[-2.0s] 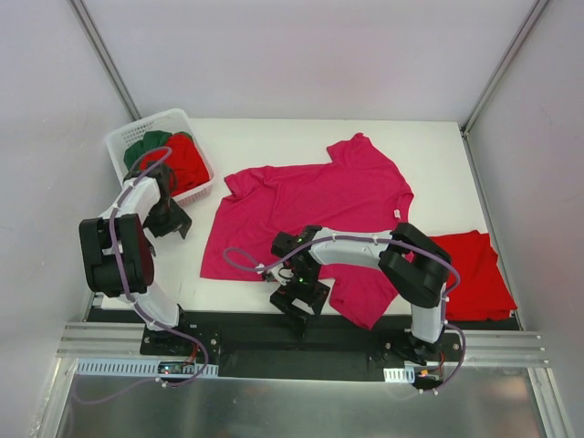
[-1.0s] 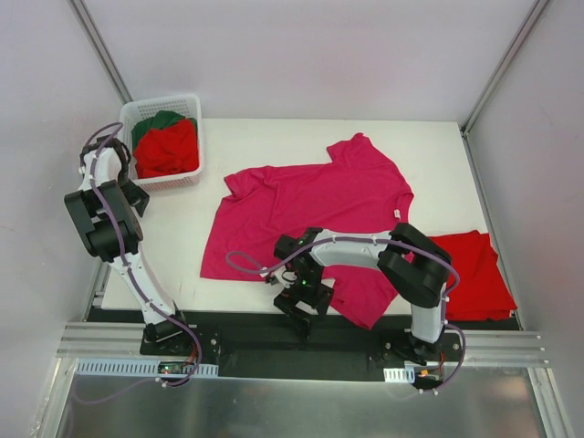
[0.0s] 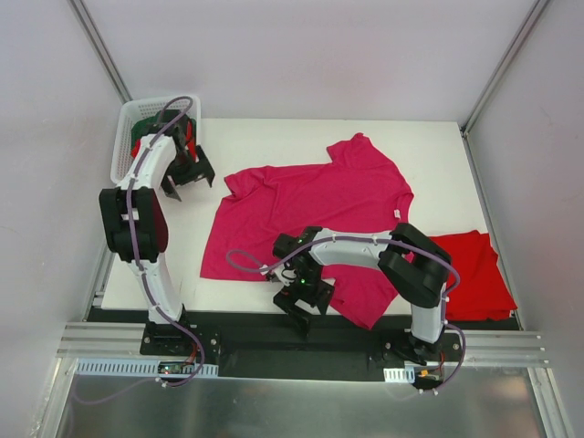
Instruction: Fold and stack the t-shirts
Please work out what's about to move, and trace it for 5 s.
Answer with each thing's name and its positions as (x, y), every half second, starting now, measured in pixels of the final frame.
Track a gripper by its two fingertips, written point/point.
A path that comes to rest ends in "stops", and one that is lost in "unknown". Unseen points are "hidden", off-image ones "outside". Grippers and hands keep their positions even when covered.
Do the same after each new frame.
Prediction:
robot's left gripper: (177, 200)/(206, 187) (172, 195)/(202, 187) (169, 159)/(201, 149) (199, 169)/(229, 170) (214, 176)/(238, 180) (217, 185)/(237, 187) (218, 180)/(234, 182) (223, 180)/(226, 180) (218, 175)/(221, 175) (203, 165)/(231, 167) (213, 166)/(241, 166)
robot's right gripper: (306, 334)/(322, 315) (304, 328)/(321, 308) (303, 327)/(321, 308) (305, 328)/(323, 309) (304, 328)/(322, 309) (304, 329)/(322, 310) (307, 331)/(325, 313) (314, 336)/(332, 318) stops

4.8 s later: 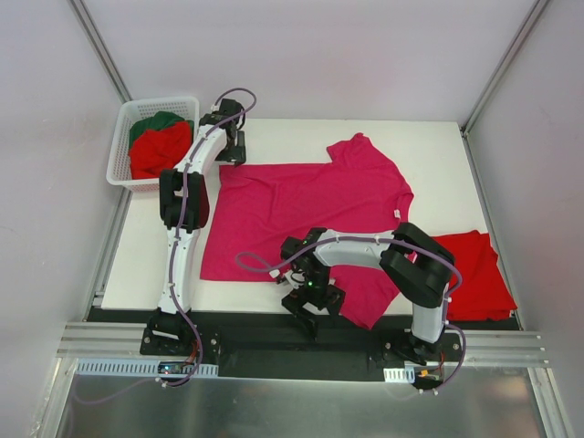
robot's left gripper: (205, 165)/(233, 166) (221, 168)/(248, 166) (229, 166)/(255, 162) (229, 168)/(256, 165) (230, 162)/(256, 156) (228, 157)/(252, 148) (236, 123)/(261, 111) (228, 205)/(256, 196) (215, 235)/(245, 229) (214, 230)/(245, 226) (223, 181)/(253, 178)
robot's right gripper: (314, 338)/(333, 321) (314, 340)/(333, 322) (318, 343)/(337, 325) (319, 344)/(338, 326) (319, 344)/(339, 326) (320, 344)/(339, 326) (318, 338)/(338, 318) (318, 215)/(346, 207) (343, 222)/(372, 216) (359, 228)/(389, 222) (358, 184)/(388, 183)

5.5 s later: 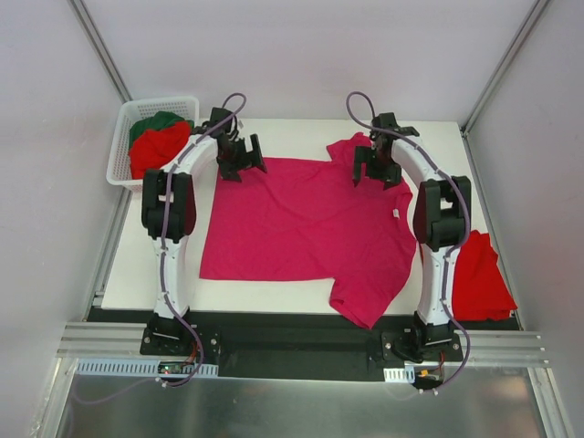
magenta t-shirt: (315, 223) (315, 223) (315, 223) (315, 222) (315, 222) (315, 221) (315, 221) (314, 219) (313, 213) stops
robot's left gripper: (241, 180)/(266, 171) (236, 172)/(257, 158) (243, 173)/(263, 159) (246, 170)/(267, 156) (247, 166)/(268, 152) (249, 167)/(269, 154) (249, 168)/(270, 155) (241, 164)/(262, 151) (239, 158)/(258, 143) (237, 156)/(255, 140) (240, 134)/(264, 121)
robot's right gripper: (357, 185)/(384, 188) (352, 185)/(377, 191) (352, 187)/(376, 194) (350, 183)/(374, 190) (351, 184)/(375, 192) (360, 167)/(387, 172) (370, 178)/(395, 182) (377, 173)/(402, 179) (377, 166)/(401, 173) (379, 158)/(402, 166) (369, 133)/(395, 140)

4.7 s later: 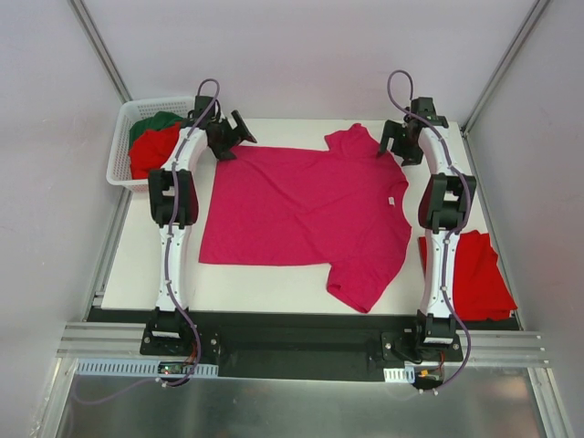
robot's left gripper: (236, 156)/(255, 140) (244, 149)/(270, 138) (218, 243)/(244, 231) (216, 255)/(242, 243) (216, 258)/(241, 246) (216, 260)/(242, 248) stops
robot's right gripper: (378, 156)/(402, 164) (361, 160)/(389, 165) (360, 267)/(388, 267) (350, 289)/(378, 272) (345, 302)/(370, 284) (332, 296)/(355, 278) (339, 284)/(353, 274) (335, 285)/(345, 277) (331, 287)/(342, 278) (328, 281)/(333, 277) (318, 280)/(324, 275)

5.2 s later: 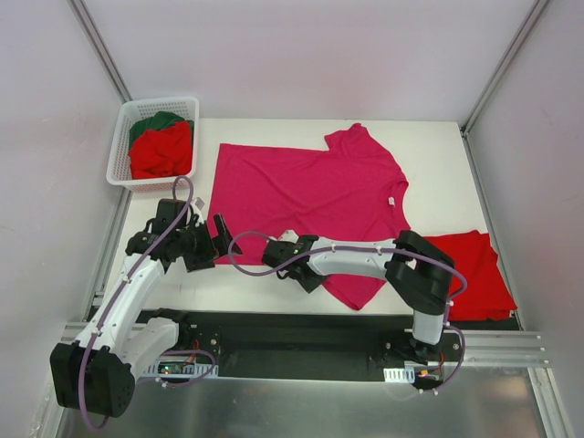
robot's left gripper: (214, 264)/(241, 251) (214, 264)/(240, 251) (214, 262)/(241, 249) (214, 262)/(241, 249) (212, 261)/(239, 249) (212, 255)/(240, 243) (216, 226)/(244, 214) (218, 226)/(245, 214) (221, 228)/(248, 216) stops
robot's right gripper: (317, 284)/(323, 278) (313, 291)/(329, 279) (354, 282)/(380, 271) (356, 288)/(384, 278) (366, 299)/(395, 286) (357, 292)/(386, 280) (361, 305)/(390, 291) (369, 311)/(397, 295) (367, 278)/(397, 263) (377, 220)/(406, 224) (363, 206)/(390, 211)

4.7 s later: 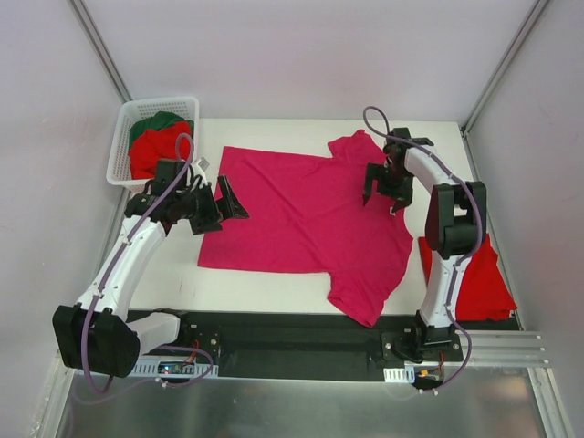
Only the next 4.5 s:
robot's left gripper: (222, 226)/(248, 215) (222, 230)/(248, 217) (222, 230)/(248, 218) (222, 233)/(248, 221) (223, 232)/(249, 219) (216, 227)/(240, 210) (209, 249)/(228, 228) (203, 256)/(225, 237) (200, 271)/(227, 254) (202, 272)/(230, 257)
robot's right gripper: (365, 205)/(392, 211) (371, 212)/(399, 214) (372, 210)/(400, 211) (373, 201)/(401, 203) (383, 198)/(412, 199) (376, 241)/(407, 248) (373, 278)/(401, 290) (375, 317)/(409, 312) (374, 311)/(401, 300) (364, 314)/(382, 307)

